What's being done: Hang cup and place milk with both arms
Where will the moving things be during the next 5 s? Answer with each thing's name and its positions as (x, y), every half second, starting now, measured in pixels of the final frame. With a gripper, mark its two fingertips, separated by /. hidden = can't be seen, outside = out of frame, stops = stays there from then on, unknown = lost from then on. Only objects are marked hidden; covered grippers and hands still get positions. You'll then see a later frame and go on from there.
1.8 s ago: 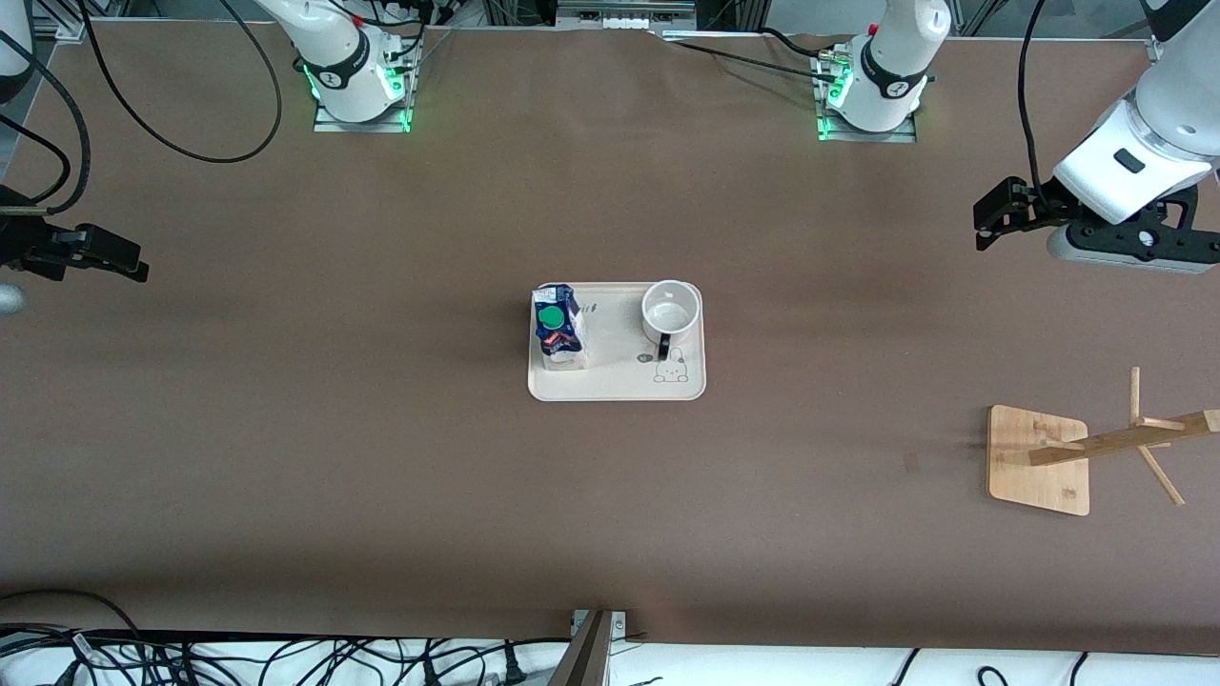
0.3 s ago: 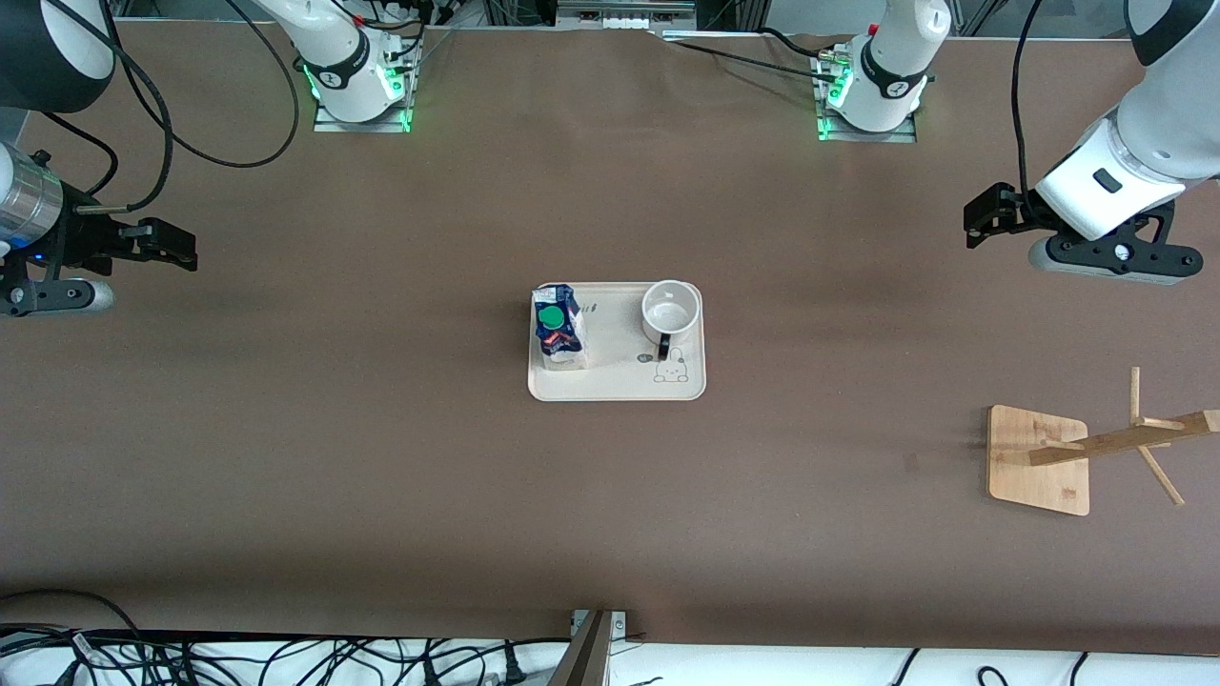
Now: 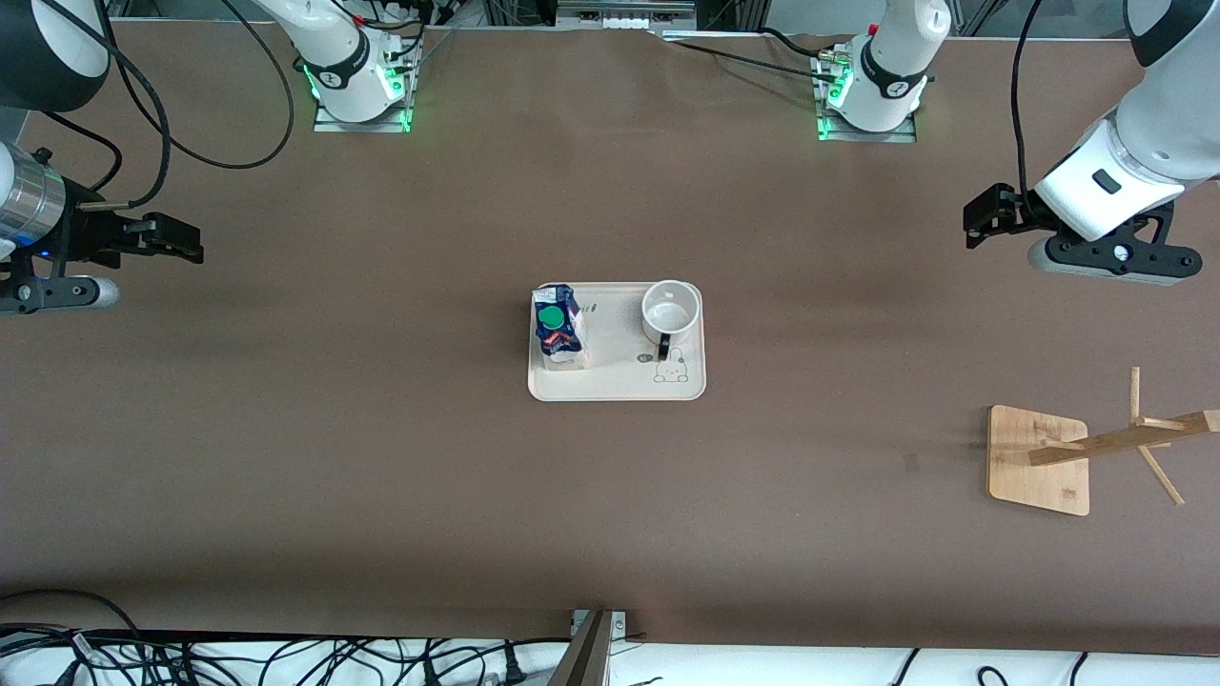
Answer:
robot's right gripper: (120, 260)/(197, 257) (157, 278)/(228, 272) (225, 293)/(294, 293) (310, 311)/(376, 306) (391, 317)/(454, 320) (450, 316)/(511, 314) (498, 317)/(558, 311) (512, 324)/(569, 317) (513, 324)/(570, 317) (539, 320)/(595, 311) (537, 328)/(592, 320)

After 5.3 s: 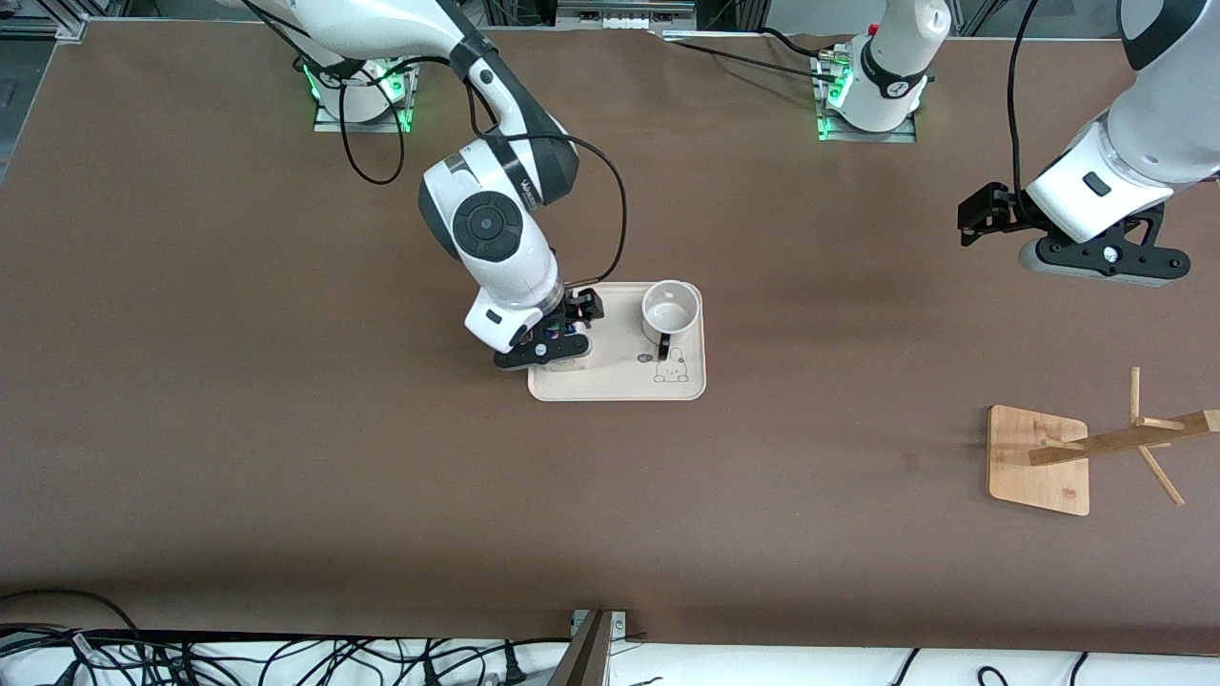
blue and white milk carton: (559, 326) (560, 330) (559, 325) (557, 315) (471, 310) (370, 319) (314, 324) (299, 318) (298, 316) (292, 324) (293, 325)
white smiley mug with black handle: (669, 314) (669, 314) (669, 314) (669, 314) (669, 314) (669, 314) (669, 314) (671, 315) (753, 336) (906, 374) (1038, 396)
robot's left gripper: (967, 239)/(1044, 248) (966, 238)/(1043, 247) (945, 250)/(1019, 259) (906, 310)/(972, 314) (789, 342)/(850, 335) (659, 309)/(714, 311) (624, 304)/(670, 303) (644, 308)/(654, 308) (655, 320)/(658, 320) (877, 365)/(882, 364) (1025, 386)/(1030, 386)
robot's right gripper: (527, 335)/(582, 325) (529, 336)/(565, 328) (532, 331)/(565, 324) (525, 311)/(559, 303) (440, 299)/(479, 295) (307, 310)/(348, 312) (251, 322)/(290, 322) (248, 318)/(285, 319) (249, 318)/(284, 311) (247, 332)/(280, 323) (218, 341)/(273, 326)

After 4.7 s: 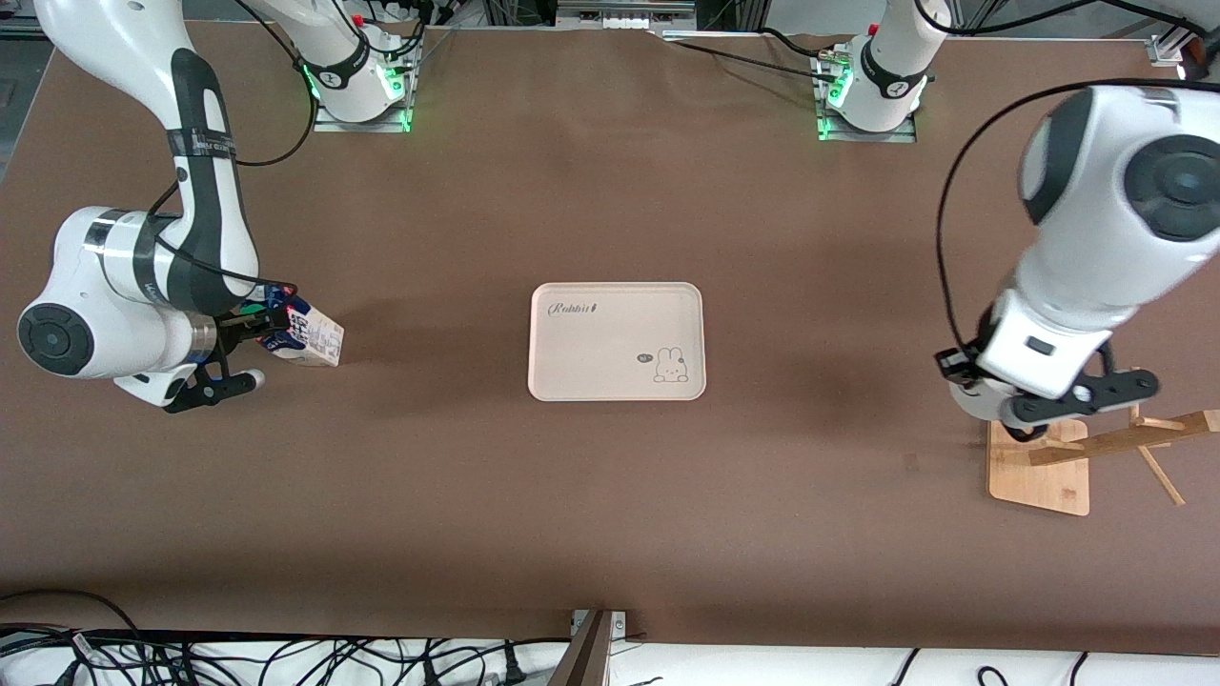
white smiley mug with black handle: (995, 393) (1077, 398) (1127, 388) (1145, 458) (1120, 429) (1115, 420) (1115, 427) stops
robot's left gripper: (965, 381)/(970, 380) (1054, 386)/(1059, 386) (1106, 375)/(1111, 375) (1100, 367)/(1129, 367) (1037, 330)/(1108, 333) (1019, 291)/(1098, 296) (1022, 261)/(1103, 264) (1014, 256)/(1095, 260) (998, 249)/(1078, 253) stops
robot's right gripper: (238, 335)/(281, 323) (189, 335)/(248, 320) (79, 316)/(152, 303) (6, 289)/(86, 278) outside/(56, 253) (11, 251)/(90, 238) (22, 248)/(98, 245) stops

